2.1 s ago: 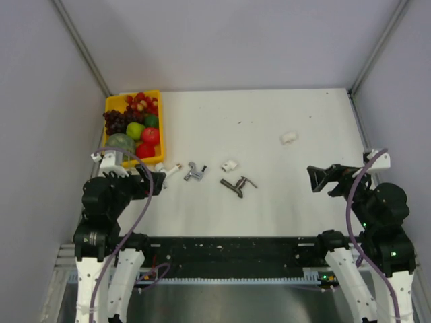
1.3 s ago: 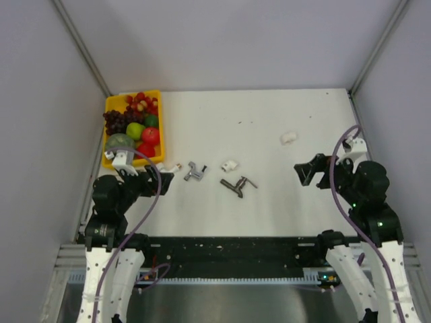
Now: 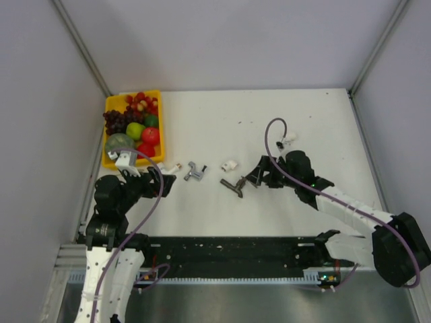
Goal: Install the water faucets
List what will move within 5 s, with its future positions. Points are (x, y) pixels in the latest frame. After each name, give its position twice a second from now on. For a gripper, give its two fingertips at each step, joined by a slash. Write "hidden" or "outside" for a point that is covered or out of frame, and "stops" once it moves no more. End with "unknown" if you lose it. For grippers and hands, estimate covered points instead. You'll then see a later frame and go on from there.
dark metal faucet with lever: (238, 186) (238, 186) (238, 186) (239, 185) (243, 181) (247, 178) (250, 175) (250, 174) (245, 171) (237, 166) (245, 173)
robot's left gripper: (155, 174)/(175, 175) (155, 175)/(175, 176) (156, 175)/(175, 176) (157, 175)/(176, 176) (186, 175)/(201, 177) (216, 175)/(229, 177) (231, 177)/(240, 179) (240, 181)/(241, 181) (229, 174)/(232, 175) (221, 173)/(222, 175) (230, 178)/(230, 180)
robot's right gripper: (246, 178)/(261, 179) (236, 183)/(249, 184) (235, 183)/(250, 187) (239, 179)/(244, 180) (247, 167)/(252, 168) (250, 164)/(255, 163) (250, 165)/(255, 164) (251, 165)/(256, 164) (248, 172)/(268, 165) (250, 182)/(260, 166) (242, 187)/(243, 171)

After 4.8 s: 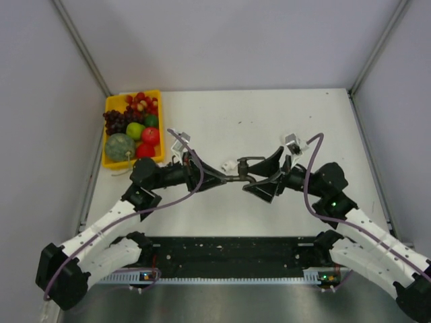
dark metal faucet with lever: (242, 172) (250, 174) (253, 174) (267, 170) (284, 169) (292, 169) stops
robot's left gripper: (226, 177)/(226, 179) (233, 177)/(233, 180) (236, 178)/(236, 181) (213, 153)/(228, 163) (201, 150)/(223, 157) (216, 157)/(235, 163) (224, 173)/(242, 175) (240, 173)/(257, 175) (223, 145)/(241, 154) (224, 152)/(238, 162) (227, 156)/(238, 163)
robot's right gripper: (243, 186)/(246, 169) (242, 186)/(242, 175) (243, 183)/(243, 179) (257, 177)/(259, 175) (280, 173)/(284, 172) (283, 174)/(288, 173) stops

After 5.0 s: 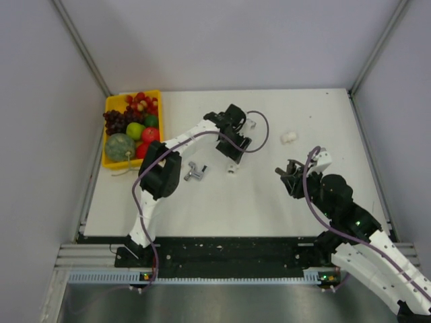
dark metal faucet with lever: (291, 171) (290, 170) (288, 172) (289, 172) (289, 172) (289, 172) (287, 172) (276, 174) (264, 175) (253, 174) (245, 169)
white plastic elbow fitting: (233, 168) (230, 169) (218, 181) (223, 180) (224, 180) (224, 180) (223, 178) (218, 167) (213, 157) stops
robot's left gripper: (228, 156)/(238, 163) (228, 172)/(234, 175) (217, 185)/(225, 183) (210, 174)/(227, 174) (215, 158)/(228, 168) (218, 166)/(230, 176) (219, 173)/(228, 181) (218, 175)/(226, 182) (209, 153)/(219, 151) (201, 152)/(209, 145) (199, 147)/(208, 141)
robot's right gripper: (283, 176)/(287, 175) (282, 176)/(286, 175) (280, 177)/(285, 176) (281, 177)/(285, 175) (280, 177)/(285, 176) (280, 177)/(285, 176) (280, 177)/(285, 176) (280, 178)/(284, 177) (258, 179)/(262, 177) (240, 176)/(243, 172) (233, 164)/(236, 159)

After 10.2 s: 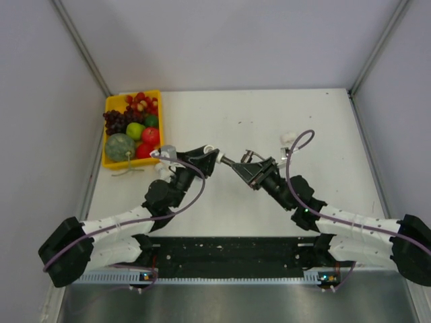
dark metal faucet with lever: (242, 162) (240, 164) (235, 159) (228, 153) (223, 149) (227, 160) (230, 170) (226, 176) (228, 180) (226, 174) (223, 167)
white plastic elbow fitting: (213, 153) (211, 153) (207, 151) (202, 148) (198, 145) (203, 153) (209, 161) (204, 158) (205, 158) (204, 155) (202, 153)
robot's left gripper: (210, 147)/(218, 149) (208, 145)/(217, 151) (206, 148)/(215, 152) (197, 151)/(208, 150) (188, 143)/(197, 138) (201, 156)/(210, 152) (202, 156)/(211, 153) (198, 152)/(207, 153) (201, 147)/(211, 152) (188, 147)/(198, 146) (191, 146)/(202, 143)
robot's right gripper: (232, 164)/(233, 166) (231, 165)/(230, 167) (232, 163)/(229, 171) (235, 165)/(237, 174) (231, 177)/(248, 167) (231, 182)/(242, 158) (230, 172)/(231, 169) (224, 174)/(227, 173) (229, 172)/(228, 174) (249, 157)/(248, 163) (239, 175)/(257, 152)

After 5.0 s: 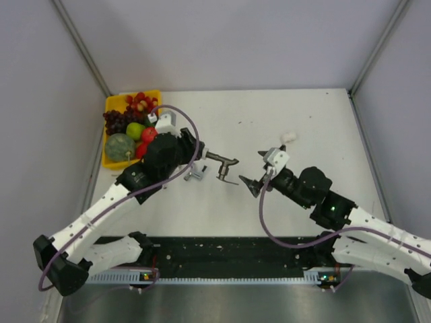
dark metal faucet with lever: (223, 166) (225, 173) (227, 175) (229, 175) (233, 172) (227, 167) (226, 166) (228, 167) (229, 169) stops
white plastic elbow fitting: (202, 153) (206, 158) (209, 160) (210, 163) (208, 165) (202, 160) (202, 160) (204, 160) (205, 161) (207, 161) (209, 160)
robot's left gripper: (191, 146)/(202, 144) (196, 150)/(208, 149) (200, 154)/(211, 153) (201, 155)/(212, 154) (202, 157)/(210, 158) (193, 154)/(203, 152) (195, 155)/(204, 153) (195, 153)/(205, 152) (194, 161)/(205, 160) (195, 155)/(206, 155) (203, 153)/(213, 152)
robot's right gripper: (239, 175)/(257, 153) (235, 192)/(239, 167) (229, 183)/(235, 159) (222, 178)/(225, 170) (227, 172)/(231, 171) (244, 162)/(253, 171) (245, 155)/(269, 149) (240, 173)/(257, 149) (231, 190)/(236, 162) (237, 188)/(244, 160) (236, 189)/(242, 162)

